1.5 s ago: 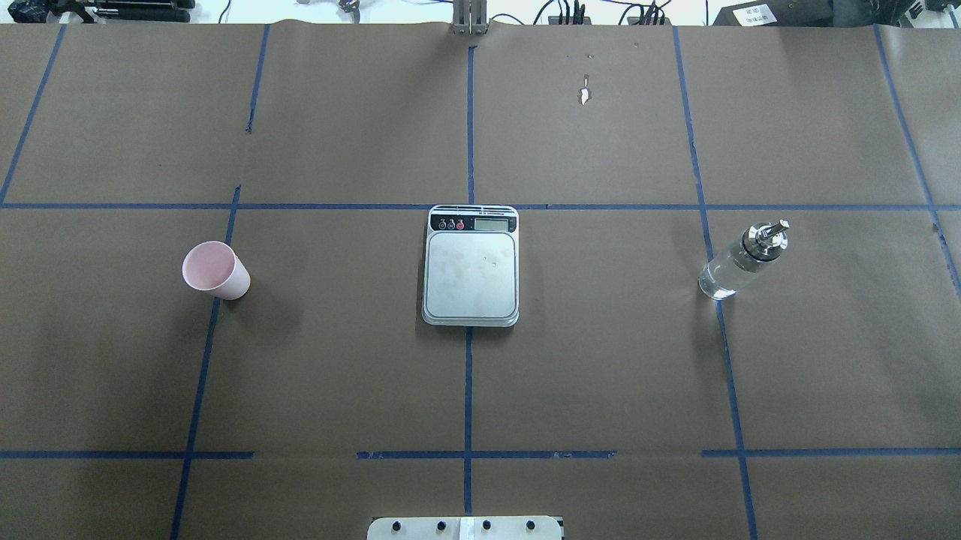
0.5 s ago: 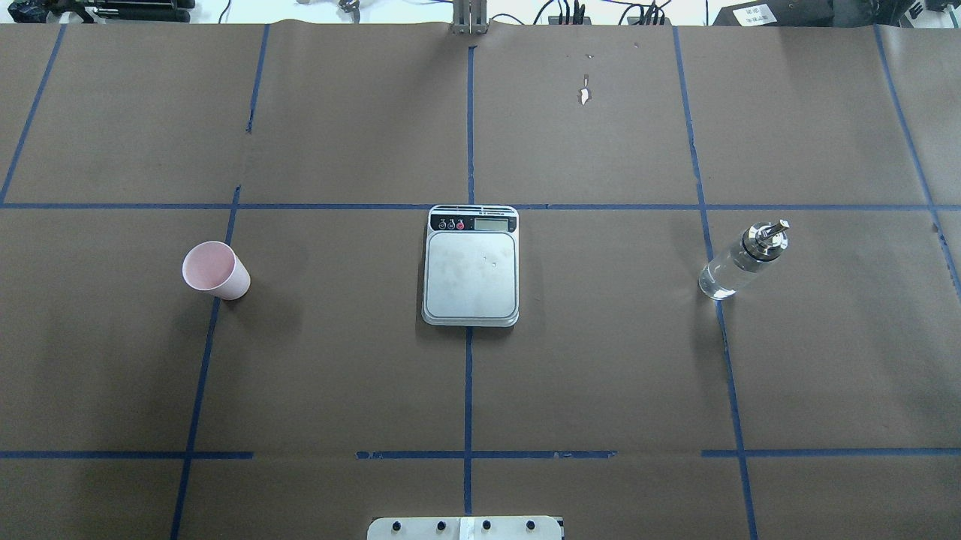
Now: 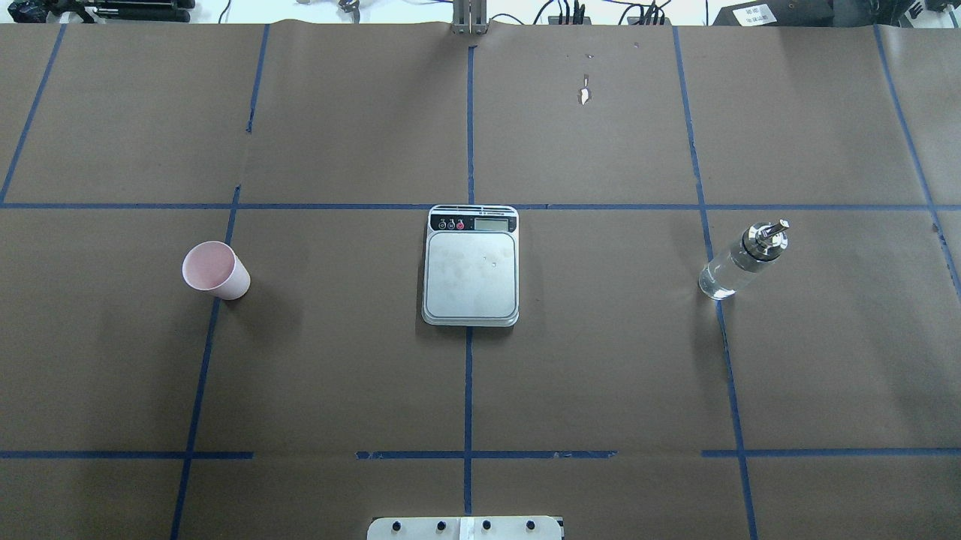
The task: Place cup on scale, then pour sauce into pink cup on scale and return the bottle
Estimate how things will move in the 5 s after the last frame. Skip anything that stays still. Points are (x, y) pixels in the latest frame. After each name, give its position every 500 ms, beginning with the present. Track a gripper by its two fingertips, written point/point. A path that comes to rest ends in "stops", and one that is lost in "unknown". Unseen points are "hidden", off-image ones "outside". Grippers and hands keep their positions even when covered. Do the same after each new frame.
pink cup: (216, 270) (216, 270) (216, 270) (216, 270) (216, 270) (216, 270) (227, 263) (307, 250) (403, 253) (453, 255) (467, 251)
robot's left gripper: outside (18, 220)/(73, 228) (115, 231)/(169, 242) (147, 243)/(199, 255) (161, 252)/(206, 263) (176, 256)/(213, 266) (204, 264)/(206, 264) (276, 246)/(279, 246) (387, 250)/(389, 250) (437, 253)/(439, 253) (444, 250)/(446, 250)

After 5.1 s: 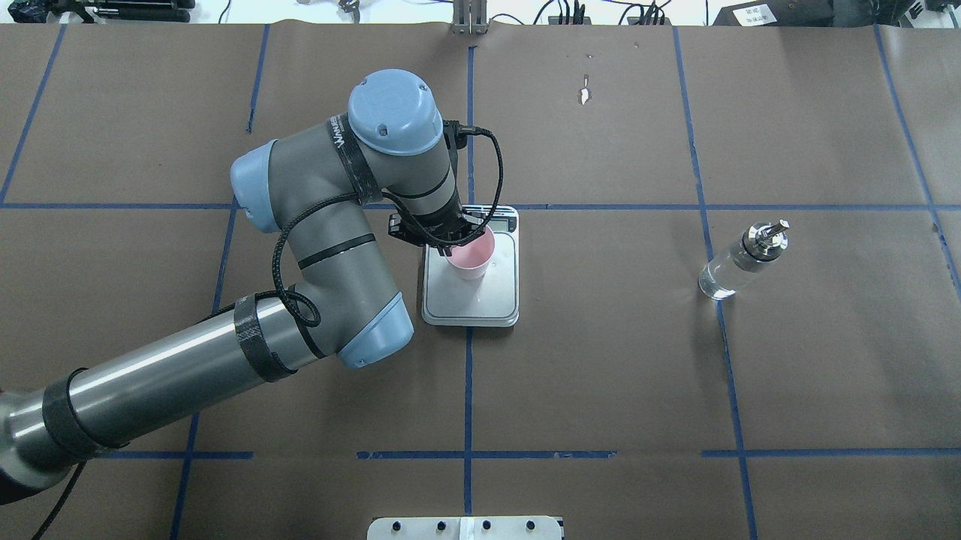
robot's left gripper: (444, 250)/(446, 250) (432, 249)/(461, 249) (401, 250)/(446, 250) (360, 252)/(405, 252) (348, 237)/(392, 237) (312, 202)/(356, 203) (291, 183)/(337, 184) (269, 181)/(316, 181) stops
robot's right gripper: outside outside (953, 218)/outside (840, 235)/(886, 226) (807, 280)/(850, 267) (748, 331)/(793, 316) (709, 329)/(760, 324) (718, 297)/(773, 299) (720, 295)/(778, 295) (705, 288)/(762, 288) (695, 284)/(751, 285)

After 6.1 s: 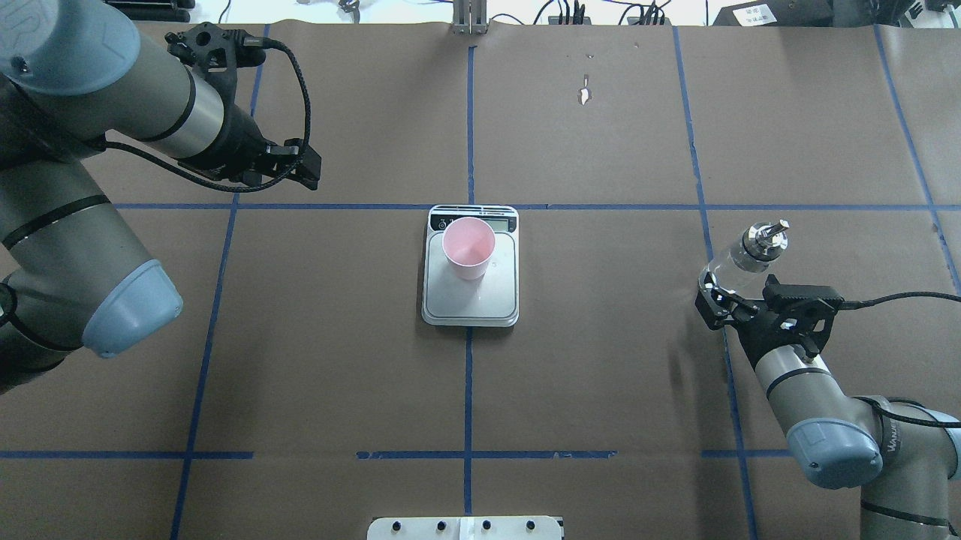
clear glass bottle with metal spout: (742, 261) (742, 261) (742, 261) (741, 258) (740, 246) (739, 235) (685, 215) (629, 198) (604, 190) (588, 186) (579, 188)
robot's left gripper: (261, 182)/(313, 182) (261, 182)/(313, 182) (260, 183)/(312, 183) (258, 183)/(311, 183) (258, 183)/(311, 183) (251, 187)/(304, 187) (225, 194)/(279, 198) (211, 194)/(264, 200) stops
robot's right gripper: (708, 274)/(765, 276) (712, 267)/(768, 270) (703, 263)/(758, 266) (707, 260)/(752, 262) (702, 250)/(740, 253) (701, 232)/(741, 231) (654, 220)/(696, 216) (599, 208)/(642, 203) (569, 204)/(613, 197) (565, 207)/(609, 200) (571, 213)/(613, 199)

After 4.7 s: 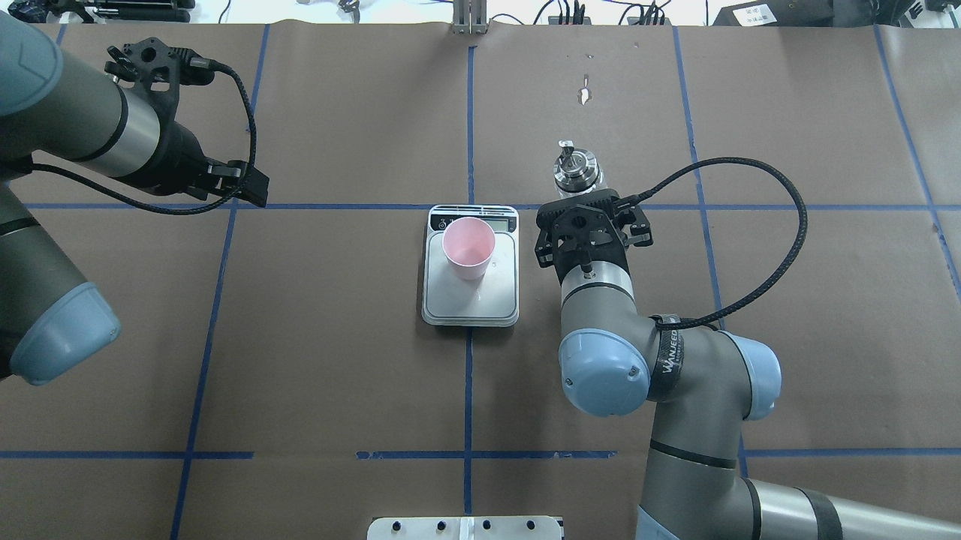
clear glass bottle with metal spout: (581, 185) (578, 190) (574, 196) (571, 200) (566, 204) (562, 207) (563, 206) (565, 202) (567, 199) (571, 198) (575, 199)
robot's left gripper: (208, 193)/(262, 199) (200, 188)/(254, 195) (171, 190)/(225, 201) (163, 191)/(217, 204) (162, 191)/(216, 204) (162, 192)/(216, 205) stops
robot's right gripper: (568, 210)/(611, 200) (576, 215)/(617, 200) (586, 211)/(622, 191) (572, 209)/(602, 185) (573, 208)/(597, 184) (574, 209)/(593, 183) (575, 205)/(592, 179) (581, 202)/(593, 174) (585, 197)/(593, 169) (593, 195)/(596, 167) (599, 192)/(598, 165)

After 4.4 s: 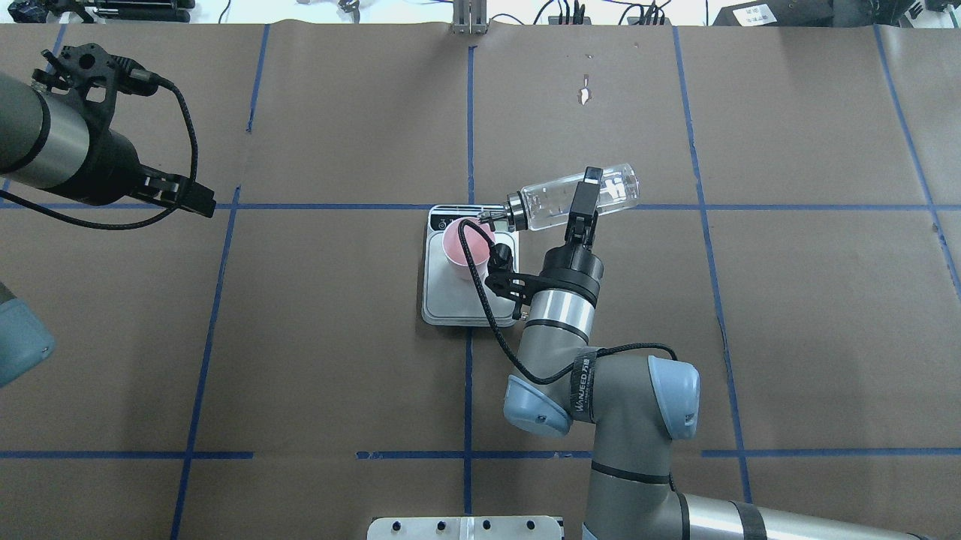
clear glass bottle with metal spout: (571, 198) (575, 199) (575, 196) (575, 195) (574, 195) (572, 201) (570, 208) (586, 218) (626, 223) (652, 222) (675, 223)
robot's right gripper: (592, 195)/(596, 167) (599, 193)/(598, 165) (600, 191)/(598, 163) (598, 189)/(599, 162) (587, 193)/(599, 167) (577, 203)/(601, 179) (566, 212)/(599, 194) (577, 221)/(618, 210) (603, 225)/(645, 216) (621, 228)/(662, 221) (655, 234)/(694, 227)

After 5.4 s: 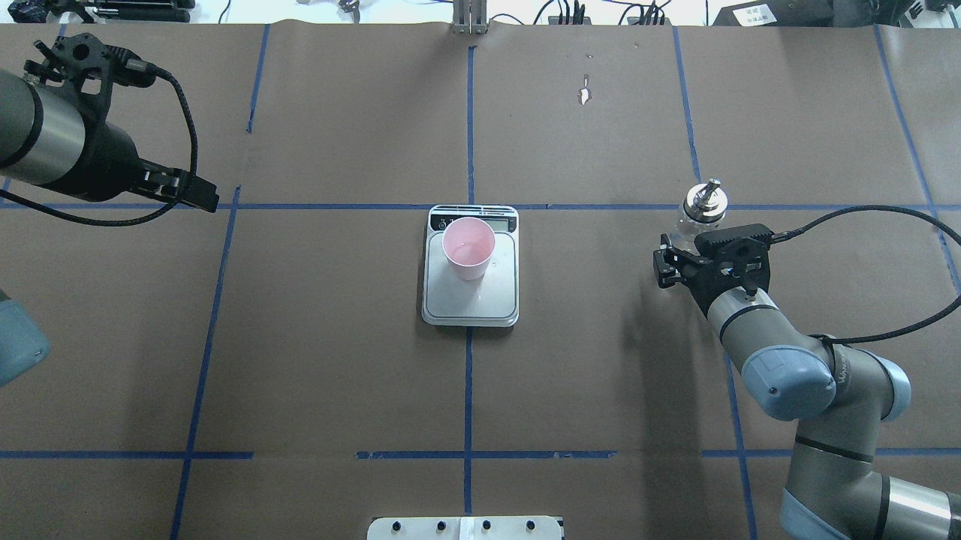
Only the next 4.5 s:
clear glass bottle with metal spout: (694, 224) (717, 226) (729, 229) (727, 227) (722, 231) (721, 231) (710, 241) stops
robot's right gripper: (667, 236)/(706, 231) (689, 241)/(726, 237) (690, 234)/(727, 231) (688, 233)/(726, 229) (685, 237)/(723, 233) (680, 241)/(724, 236) (676, 247)/(729, 240) (686, 260)/(740, 252) (695, 283)/(750, 273) (724, 310)/(779, 297)

